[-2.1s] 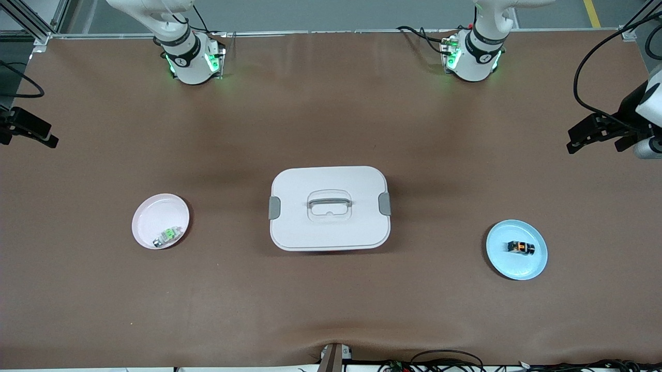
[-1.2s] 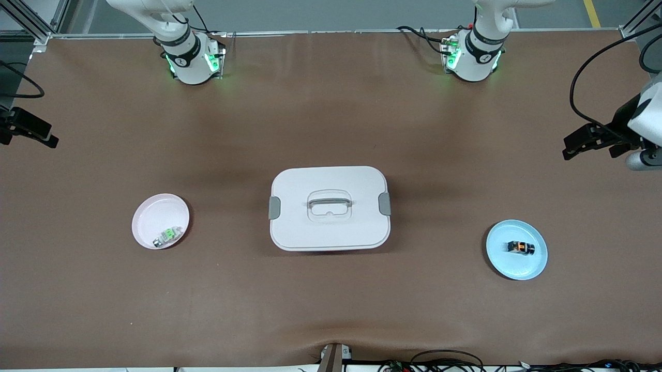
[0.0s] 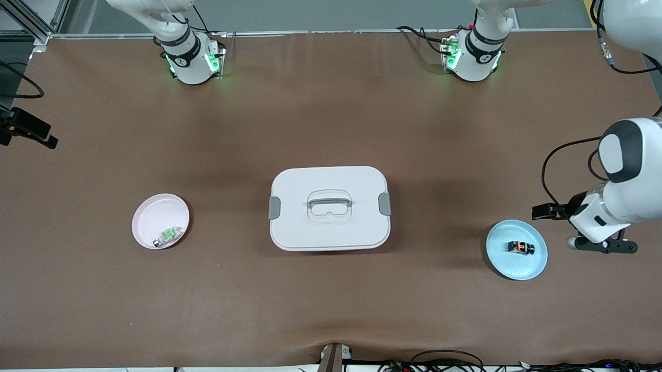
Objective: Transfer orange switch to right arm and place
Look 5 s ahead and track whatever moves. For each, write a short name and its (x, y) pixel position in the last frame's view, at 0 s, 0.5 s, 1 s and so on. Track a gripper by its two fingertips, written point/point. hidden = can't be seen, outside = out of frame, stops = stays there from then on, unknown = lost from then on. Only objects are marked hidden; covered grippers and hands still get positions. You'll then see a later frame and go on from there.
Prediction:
robot's left gripper: (535, 217)/(568, 220) (527, 230)/(558, 232) (524, 238)/(555, 244) (518, 243)/(548, 249) (517, 246)/(547, 253) (514, 246)/(542, 251) (508, 246)/(536, 250) (505, 243)/(532, 248) (505, 244)/(532, 248) (508, 245)/(528, 249) (514, 246)/(535, 248)

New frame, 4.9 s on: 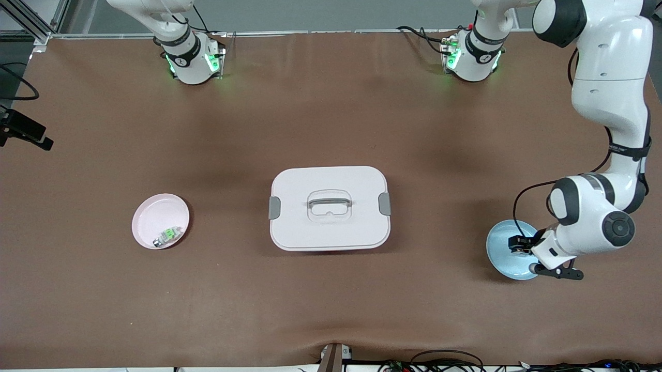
orange and black switch: (521, 247) (519, 239) (488, 222) (439, 197) (386, 178) (333, 160) (295, 147) (286, 144) stops
robot's left gripper: (512, 246)/(533, 249) (515, 238)/(536, 235) (482, 222)/(496, 205) (432, 200)/(439, 175) (373, 182)/(373, 154) (318, 165)/(316, 137) (284, 152)/(284, 125) (280, 153)/(279, 126) stops
robot's right gripper: (6, 142)/(49, 146) (6, 143)/(50, 147) (18, 155)/(60, 158) (29, 172)/(70, 176) (70, 182)/(104, 183) (157, 173)/(181, 164) (207, 165)/(232, 148) (219, 150)/(244, 130) (253, 140)/(280, 122) (262, 139)/(290, 123) (272, 140)/(301, 126)

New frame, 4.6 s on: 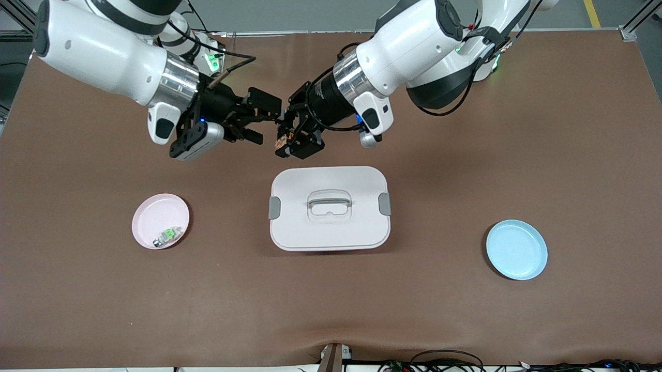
orange and black switch: (283, 144) (283, 144) (283, 144) (283, 144) (283, 144) (283, 144) (284, 144) (276, 152) (228, 169) (179, 186) (162, 196)
robot's left gripper: (278, 154)/(278, 127) (278, 153)/(277, 126) (278, 153)/(277, 126) (278, 153)/(277, 126) (278, 153)/(278, 126) (279, 154)/(278, 128) (281, 155)/(281, 121) (311, 171)/(305, 134) (370, 194)/(370, 161) (445, 218)/(453, 185) (484, 225)/(495, 195)
robot's right gripper: (264, 139)/(292, 124) (271, 141)/(301, 126) (269, 143)/(298, 130) (269, 145)/(297, 131) (280, 145)/(298, 136) (285, 144)/(298, 138) (286, 145)/(299, 139) (272, 152)/(285, 143) (202, 177)/(213, 166) (173, 190)/(182, 177) (151, 207)/(157, 194)

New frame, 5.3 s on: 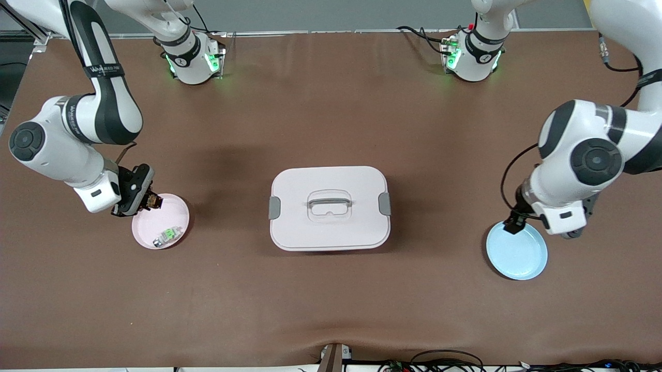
robot's left gripper: (507, 223)/(521, 194) (530, 217)/(548, 189) (529, 216)/(547, 188) (536, 216)/(554, 188) (535, 217)/(553, 189) (537, 218)/(554, 190) (540, 219)/(557, 191) (544, 219)/(563, 193) (545, 220)/(568, 195) (563, 214)/(591, 193) (574, 199)/(609, 185)
robot's right gripper: (147, 208)/(153, 196) (141, 213)/(148, 202) (151, 213)/(157, 202) (153, 218)/(158, 207) (153, 219)/(158, 208) (152, 221)/(160, 205) (148, 224)/(159, 199) (141, 220)/(159, 196) (109, 208)/(137, 189) (56, 194)/(91, 186) (36, 184)/(71, 186)

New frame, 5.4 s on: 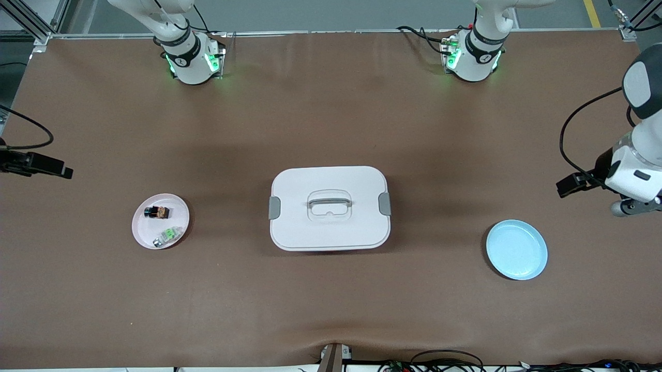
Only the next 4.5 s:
robot's left gripper: (561, 194)/(600, 186) (558, 177)/(597, 171) (561, 161)/(602, 156) (565, 139)/(607, 135) stops
robot's right gripper: (32, 172)/(69, 174) outside/(36, 142) (9, 138)/(50, 140) (8, 143)/(52, 141) (10, 138)/(54, 136) (14, 133)/(56, 134) (18, 128)/(60, 129) (15, 128)/(60, 129) (14, 130)/(59, 132) (12, 131)/(57, 135)

